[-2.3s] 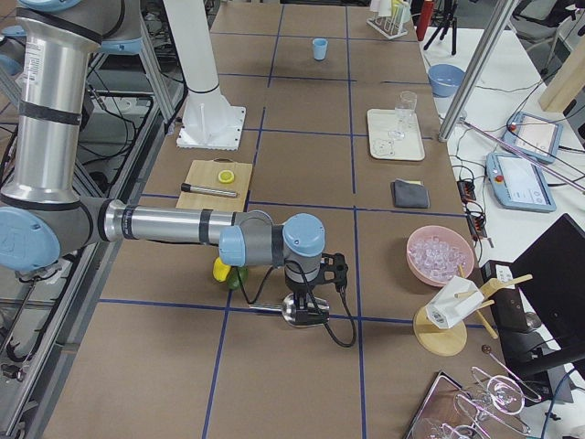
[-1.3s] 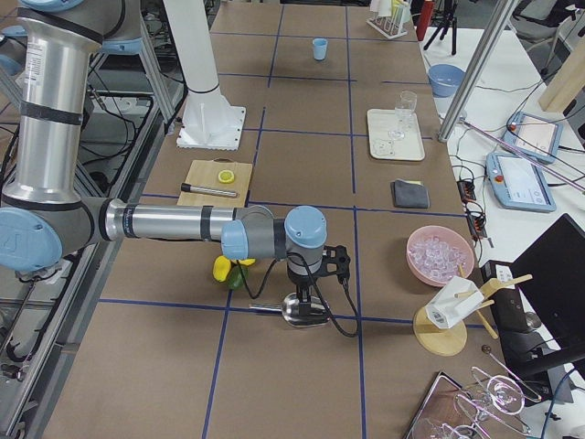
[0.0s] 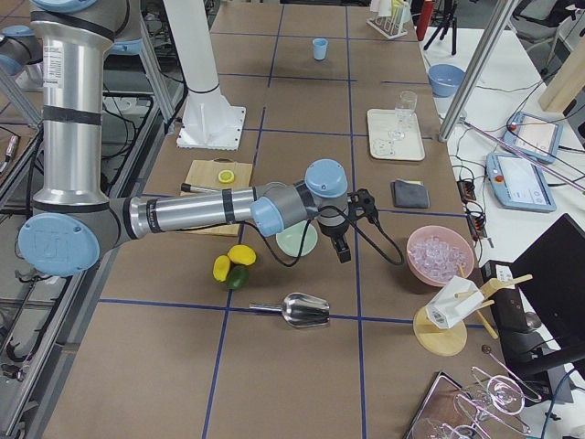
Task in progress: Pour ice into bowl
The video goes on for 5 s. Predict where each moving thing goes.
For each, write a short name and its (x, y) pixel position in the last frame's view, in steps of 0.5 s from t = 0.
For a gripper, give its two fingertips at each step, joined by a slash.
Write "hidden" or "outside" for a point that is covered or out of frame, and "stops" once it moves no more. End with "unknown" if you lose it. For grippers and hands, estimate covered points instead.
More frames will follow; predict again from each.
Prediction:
light green bowl: (296, 238) (297, 239) (297, 240) (298, 240) (303, 224) (310, 204) (316, 185) (315, 149) (312, 110) (315, 92) (315, 93)
robot's right gripper: (332, 231)/(342, 258) (323, 224)/(330, 249) (305, 232)/(311, 256) (298, 238)/(304, 261) (301, 249)/(302, 253) (310, 231)/(310, 232) (320, 190)/(320, 191) (321, 155)/(321, 156) (310, 119)/(310, 119) (314, 100)/(314, 100) (314, 102)/(314, 103)

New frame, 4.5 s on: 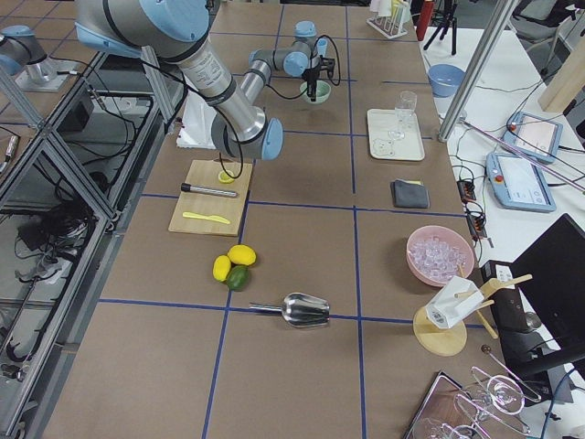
robot's left gripper: outside outside outside outside outside outside outside outside/(342, 5) (330, 17)/(325, 25) (318, 25)/(315, 34) (311, 34)/(309, 42)
robot's right gripper: (314, 100)/(314, 100) (314, 102)/(314, 103) (319, 98)/(318, 106) (347, 108)/(349, 123) (370, 151)/(378, 169) (367, 216)/(379, 240) (336, 264)/(346, 293) (332, 265)/(341, 295) stops

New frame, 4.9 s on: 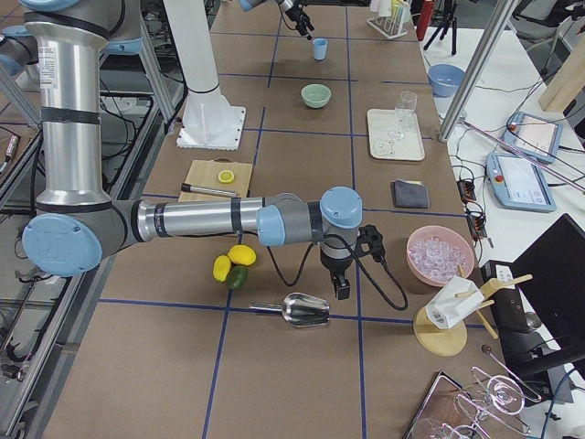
robot's left gripper: (312, 33)/(310, 41) (310, 40)/(308, 49) (313, 48)/(311, 57) (315, 54)/(312, 63) (316, 55)/(314, 63) (323, 47)/(320, 56) (323, 47)/(320, 56) (323, 48)/(320, 57) (324, 50)/(322, 56) (327, 48)/(323, 55) (334, 46)/(327, 54)

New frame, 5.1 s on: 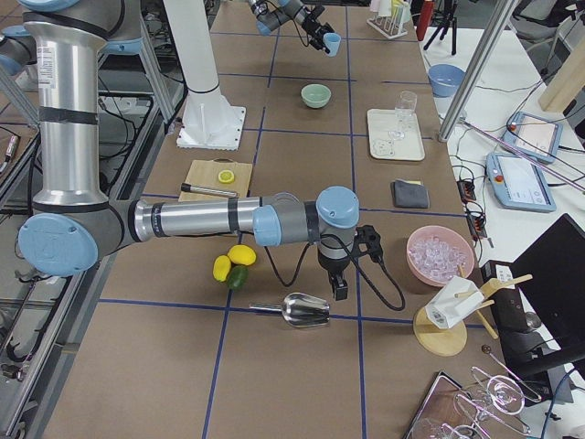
light blue cup: (331, 44) (338, 47) (345, 50) (344, 56) (339, 61) (334, 66) stops
robot's left gripper: (335, 46)/(328, 54) (340, 49)/(332, 58) (350, 52)/(343, 63) (351, 54)/(344, 67) (348, 56)/(341, 70) (341, 62)/(336, 74) (339, 65)/(334, 75) (338, 66)/(334, 74) stops
robot's right gripper: (328, 265)/(337, 295) (327, 266)/(336, 296) (327, 267)/(335, 297) (326, 269)/(334, 299) (325, 269)/(333, 300) (325, 270)/(332, 301) (323, 272)/(329, 303) (320, 275)/(325, 306) stops

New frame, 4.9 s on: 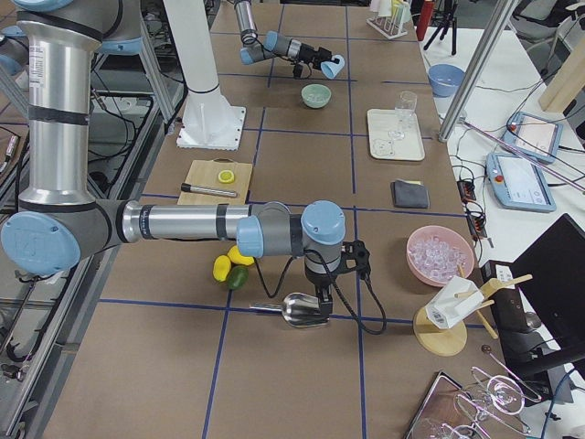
light blue cup: (333, 67) (332, 64) (331, 60) (330, 56) (331, 53) (332, 50) (333, 47) (331, 45) (329, 42) (327, 43) (325, 45)
robot's left gripper: (338, 64)/(335, 71) (338, 63)/(335, 70) (337, 54)/(334, 64) (336, 50)/(332, 64) (335, 55)/(328, 66) (336, 59)/(331, 66) (337, 46)/(334, 54) (331, 41)/(330, 48) (329, 43)/(329, 50) (329, 43)/(328, 51) (326, 48)/(325, 55)

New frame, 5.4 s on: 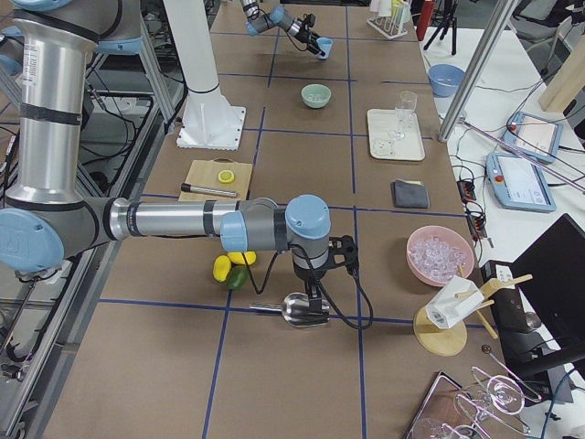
robot's left gripper: (325, 50)/(323, 57) (323, 48)/(321, 58) (324, 42)/(321, 52) (324, 39)/(319, 50) (332, 28)/(326, 39) (342, 7)/(334, 19) outside/(337, 5) outside stops
robot's right gripper: (309, 273)/(314, 305) (309, 273)/(314, 305) (310, 274)/(315, 305) (310, 272)/(315, 304) (312, 267)/(317, 298) (317, 252)/(325, 282) (320, 224)/(332, 253) (325, 172)/(335, 199) (320, 121)/(326, 142) (320, 89)/(322, 106) (324, 82)/(324, 96)

